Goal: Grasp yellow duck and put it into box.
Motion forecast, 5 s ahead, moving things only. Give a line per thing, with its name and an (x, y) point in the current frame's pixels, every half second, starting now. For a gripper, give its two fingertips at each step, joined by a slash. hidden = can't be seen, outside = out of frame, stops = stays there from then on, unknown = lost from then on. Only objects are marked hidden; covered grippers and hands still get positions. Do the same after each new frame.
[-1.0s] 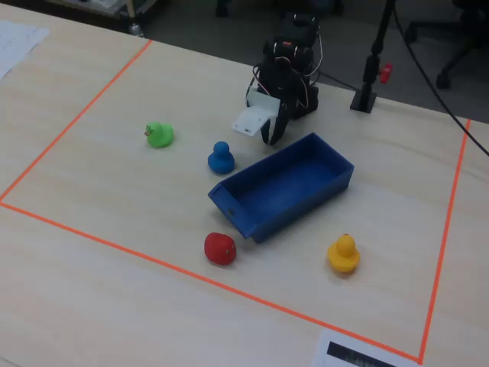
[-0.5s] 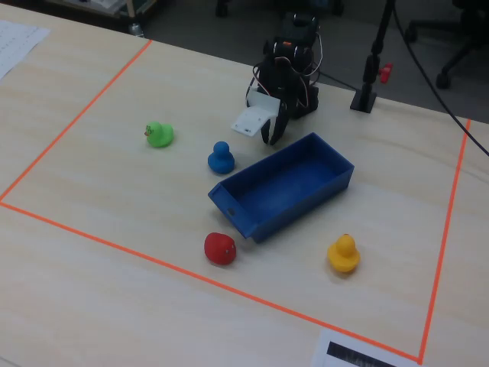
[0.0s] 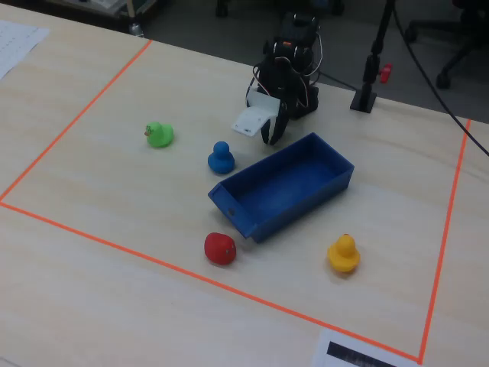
gripper: (268, 145)/(268, 145) (268, 145)/(268, 145) (268, 145)/(268, 145) (268, 145)/(268, 145) (267, 145)/(269, 145) (263, 145)/(287, 154) (242, 120)/(268, 131) (324, 107)/(370, 110) (367, 159)/(418, 162) (373, 195)/(424, 192) (321, 215)/(370, 220)

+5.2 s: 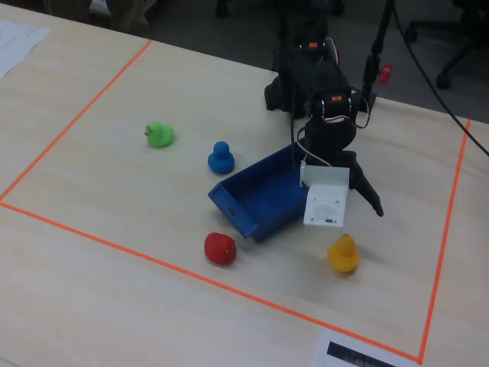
yellow rubber duck: (344, 255) (344, 255) (347, 258) (342, 252) (316, 204) (291, 156) (280, 133) (292, 148) (305, 162) stops
gripper: (327, 222)/(376, 226) (330, 238)/(378, 244) (337, 253)/(377, 258) (335, 256)/(340, 257) (278, 168)/(283, 169) (253, 131)/(256, 132) (270, 139)/(273, 141) (296, 150)/(300, 151) (295, 158)/(315, 165) (295, 130)/(295, 130) (279, 144)/(279, 144)

